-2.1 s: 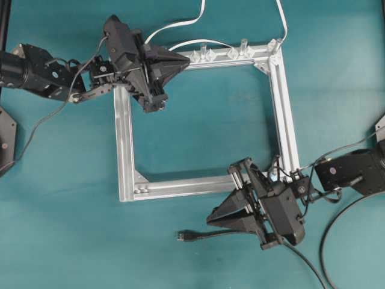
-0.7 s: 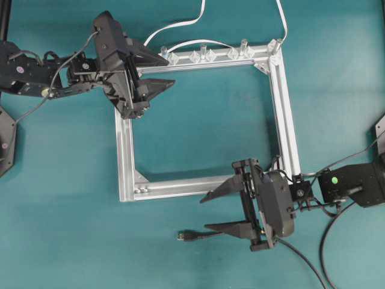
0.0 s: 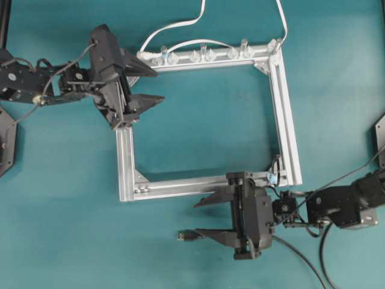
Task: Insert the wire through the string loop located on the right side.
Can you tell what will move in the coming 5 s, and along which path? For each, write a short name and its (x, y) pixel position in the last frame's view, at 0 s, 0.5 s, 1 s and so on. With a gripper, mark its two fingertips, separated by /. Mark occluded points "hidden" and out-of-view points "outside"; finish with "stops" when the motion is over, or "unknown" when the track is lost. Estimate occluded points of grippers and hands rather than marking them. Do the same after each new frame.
black USB cable: (289, 246) (289, 246) (289, 246) (289, 247) (290, 247) (291, 245) (292, 242) (293, 240) (300, 237) (315, 232) (325, 226)
robot's left gripper: (154, 70)/(164, 103) (146, 75)/(156, 107) stops
robot's right gripper: (197, 236)/(195, 205) (196, 252)/(194, 222) (199, 252)/(196, 223) (200, 244)/(199, 237) (198, 243)/(197, 236) (198, 239)/(197, 233) (197, 236)/(196, 228) (197, 234)/(196, 227) (204, 234)/(203, 227) (233, 232)/(232, 225) (272, 222)/(270, 215)

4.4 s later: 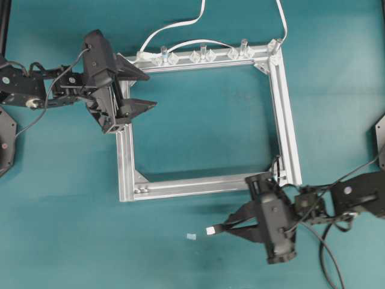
black USB cable: (313, 233) (323, 227) (332, 221) (337, 217) (339, 214) (342, 211) stops
robot's left gripper: (146, 75)/(156, 107) (147, 75)/(156, 107) (147, 75)/(156, 107) (148, 74)/(157, 107) (148, 74)/(158, 106) (150, 73)/(159, 105) (151, 74)/(160, 107) (151, 76)/(160, 109) (152, 76)/(161, 109) (153, 76)/(162, 109) (153, 81)/(161, 114)
robot's right gripper: (226, 231)/(225, 224) (265, 226)/(263, 219) (295, 208)/(293, 201) (313, 199)/(311, 192) (312, 195)/(310, 188) (309, 180)/(307, 173) (306, 170)/(305, 164) (306, 170)/(305, 164) (306, 170)/(305, 164) (301, 172)/(300, 165) (287, 177)/(286, 170)

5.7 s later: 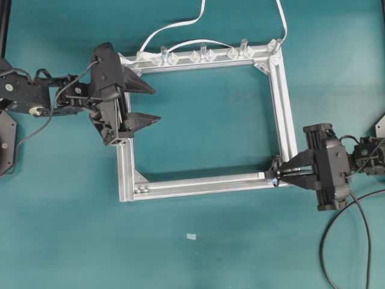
robot's left gripper: (152, 89)/(159, 122) (160, 101)/(165, 135) (178, 135)/(178, 172) (199, 167)/(195, 205) (219, 164)/(216, 201) (253, 158)/(253, 194) (270, 160)/(269, 197) (268, 171)/(268, 183) (269, 170)/(269, 182) (269, 175)/(269, 188) (265, 179)/(265, 191)
robot's right gripper: (278, 177)/(277, 171) (278, 177)/(277, 170) (278, 177)/(277, 170) (278, 177)/(278, 170) (278, 177)/(277, 170) (277, 176)/(276, 169) (277, 176)/(276, 169) (277, 176)/(276, 169) (279, 174)/(278, 167) (281, 186)/(278, 155) (285, 192)/(281, 151)

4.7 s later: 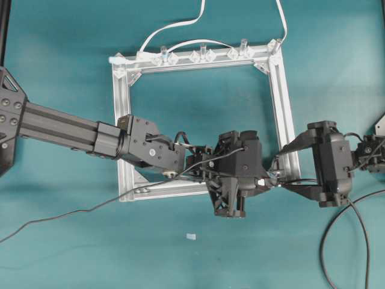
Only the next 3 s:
black USB cable: (340, 213) (330, 214) (311, 210) (298, 209) (290, 204) (288, 200) (287, 198)
robot's left gripper: (269, 178)/(269, 191) (251, 177)/(250, 190) (215, 171)/(214, 184) (177, 166)/(175, 179) (127, 168)/(126, 181) (104, 183)/(102, 195) (98, 179)/(97, 196)
robot's right gripper: (283, 191)/(280, 150) (288, 192)/(284, 152) stops

